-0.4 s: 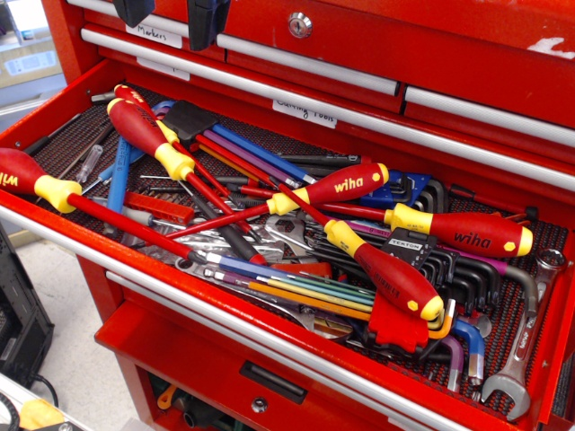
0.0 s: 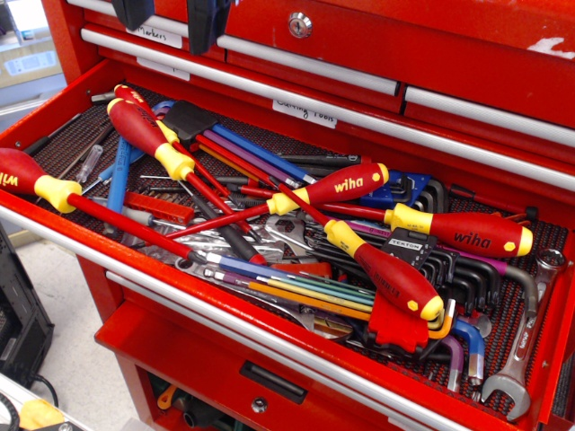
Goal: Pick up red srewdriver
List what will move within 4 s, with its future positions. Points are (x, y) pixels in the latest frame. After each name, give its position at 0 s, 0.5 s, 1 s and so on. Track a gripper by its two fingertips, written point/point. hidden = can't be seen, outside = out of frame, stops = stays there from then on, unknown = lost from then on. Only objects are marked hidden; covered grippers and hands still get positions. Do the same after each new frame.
red and yellow screwdriver: (167, 154) (167, 154) (167, 154) (167, 154) (167, 154) (165, 153) (163, 151) (141, 124) (128, 108)
slim red and yellow Wiha screwdriver: (298, 198) (298, 198) (298, 198) (298, 198) (298, 198) (299, 196) (300, 193) (302, 208) (304, 217)
black robot gripper: (133, 29)/(200, 52) (139, 79)/(203, 82) (144, 128)/(205, 113) (148, 159)/(203, 136) (150, 177)/(199, 154) (151, 176)/(193, 153) (152, 175)/(187, 153) (127, 145)/(163, 125) (111, 127)/(148, 109)

